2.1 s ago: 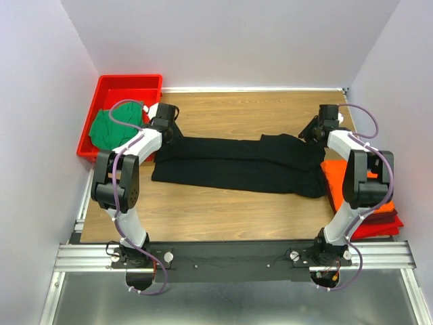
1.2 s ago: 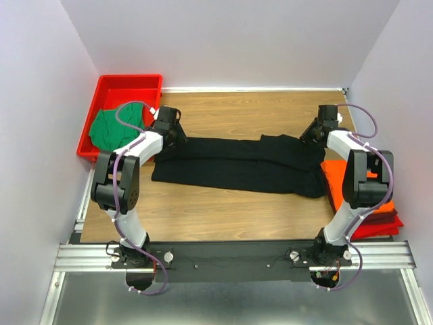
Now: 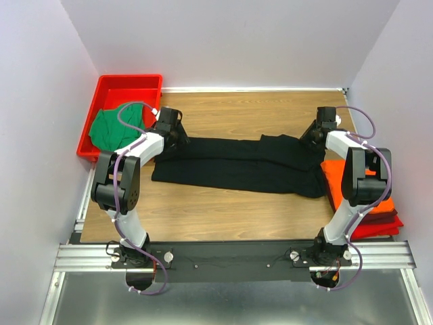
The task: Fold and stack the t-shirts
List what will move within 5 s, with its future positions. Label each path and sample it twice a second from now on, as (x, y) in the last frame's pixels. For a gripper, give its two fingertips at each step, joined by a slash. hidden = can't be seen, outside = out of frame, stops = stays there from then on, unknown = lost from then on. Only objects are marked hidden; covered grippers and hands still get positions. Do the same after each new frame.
robot's left gripper: (177, 147)/(187, 143) (178, 147)/(187, 143) (180, 148)/(190, 143) (181, 152)/(190, 148) (181, 158)/(190, 154) (187, 149)/(197, 145) (236, 140)/(249, 141) (259, 151)/(270, 154) (265, 153)/(276, 157) (261, 165)/(270, 169) (259, 163)/(268, 168)
robot's right gripper: (301, 141)/(305, 145) (301, 144)/(301, 144) (299, 151)/(299, 151) (298, 168)/(298, 168) (298, 175)/(298, 175) (300, 177)/(300, 177) (301, 178)/(301, 178) (302, 175)/(302, 176) (302, 176)/(303, 176) (304, 173)/(304, 173) (304, 173)/(305, 173)

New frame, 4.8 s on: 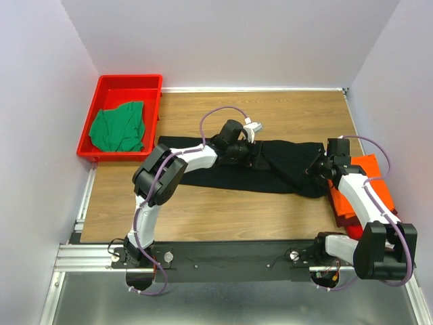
robot's left gripper: (260, 163)/(269, 167) (255, 167)/(265, 171) (251, 169)/(261, 173) (260, 143)/(270, 146) (259, 162)/(269, 166) (264, 159)/(273, 162) (265, 168)/(265, 168) stops
robot's right gripper: (304, 172)/(305, 173) (301, 172)/(302, 172) (284, 173)/(285, 174) (285, 187)/(286, 187) (291, 173)/(292, 173) (295, 178)/(298, 180) (295, 178)/(300, 181) (297, 180)/(302, 183) (297, 182)/(300, 185) (299, 180)/(299, 180) (308, 168)/(308, 168)

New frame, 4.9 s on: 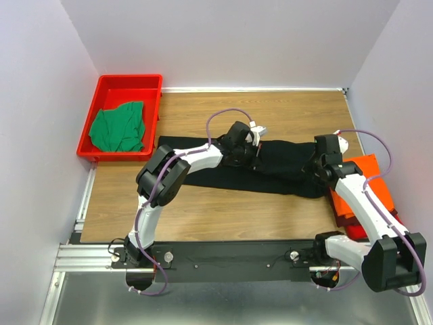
robot's left gripper: (265, 169)/(265, 169) (266, 170)/(266, 170) (262, 169)/(263, 169) (264, 162)/(265, 162) (255, 160)/(255, 160) (258, 154)/(263, 154) (259, 159)/(264, 160) (265, 159)/(266, 159) (265, 160)/(265, 160) (260, 153)/(260, 153) (257, 150)/(257, 150)
robot's right gripper: (307, 170)/(307, 170) (307, 165)/(307, 165) (304, 159)/(304, 159) (305, 156)/(305, 156) (302, 150)/(302, 150) (302, 148)/(302, 148) (301, 148)/(301, 148) (301, 149)/(301, 149) (300, 149)/(300, 149) (300, 148)/(300, 148) (298, 144)/(298, 144)

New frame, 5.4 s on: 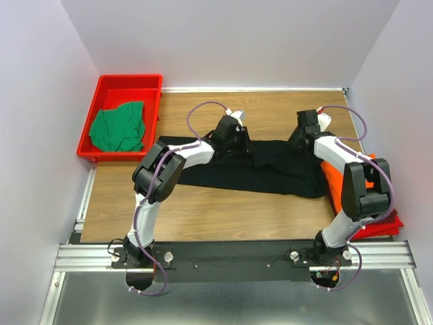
black t-shirt: (243, 165) (243, 165) (243, 165) (243, 165) (243, 165) (243, 165) (244, 164) (245, 163) (247, 162) (249, 161) (252, 161)
robot's left gripper: (250, 148)/(253, 148) (251, 142)/(252, 142) (270, 161)/(270, 161) (266, 168)/(266, 168) (236, 145)/(238, 146) (222, 173)/(222, 174) (254, 186)/(254, 186) (275, 173)/(278, 174) (243, 172)/(243, 172) (239, 191)/(239, 191) (258, 194)/(258, 194)
robot's right gripper: (293, 143)/(304, 150) (291, 145)/(296, 148) (288, 162)/(292, 164) (288, 164)/(292, 167) (286, 154)/(293, 158) (276, 149)/(284, 153) (255, 115)/(264, 118) (239, 111)/(255, 112) (267, 99)/(283, 104) (269, 113)/(280, 115) (261, 106)/(278, 108)

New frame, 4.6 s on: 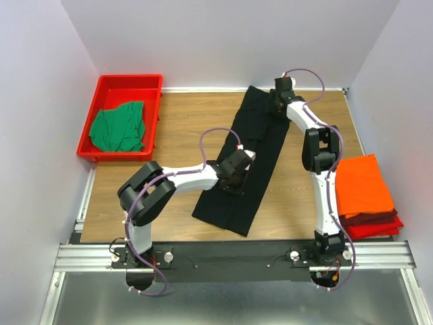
black t-shirt: (249, 161) (252, 160) (256, 160) (258, 159) (258, 159) (258, 159) (258, 159) (258, 160) (258, 163) stops
robot's left gripper: (241, 192)/(241, 192) (259, 195)/(259, 195) (257, 168)/(261, 170) (220, 188)/(224, 189) (211, 203)/(217, 205) (216, 210)/(221, 212) (221, 211)/(221, 211) (221, 211)/(221, 211) (219, 218)/(219, 218) (217, 218)/(221, 219) (218, 223)/(220, 223)
robot's right gripper: (269, 111)/(280, 114) (261, 106)/(277, 107) (270, 90)/(289, 96) (263, 181)/(276, 187) (271, 207)/(283, 212) (270, 217)/(281, 221) (266, 220)/(275, 222) (272, 224)/(272, 224) (275, 228)/(276, 228) (273, 229)/(280, 232) (273, 234)/(278, 237)

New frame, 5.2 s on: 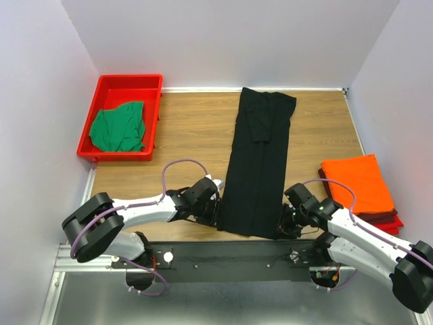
black t-shirt: (258, 164) (260, 162) (261, 144) (263, 140) (265, 135) (265, 133) (265, 133) (264, 134) (258, 137) (243, 153) (231, 165)
robot's left gripper: (220, 226)/(222, 226) (227, 219)/(227, 219) (241, 180)/(241, 180) (253, 151)/(253, 151) (246, 140)/(246, 140) (243, 134)/(244, 134) (237, 127)/(237, 127) (251, 140)/(251, 140) (243, 149)/(243, 149) (222, 172)/(222, 172) (210, 178)/(210, 178)
robot's right gripper: (271, 234)/(276, 237) (272, 228)/(272, 228) (273, 185)/(273, 185) (281, 159)/(281, 159) (283, 145)/(283, 145) (282, 138)/(287, 142) (283, 131)/(291, 136) (270, 140)/(279, 144) (265, 143)/(276, 147) (246, 159)/(257, 162) (247, 168)/(255, 170)

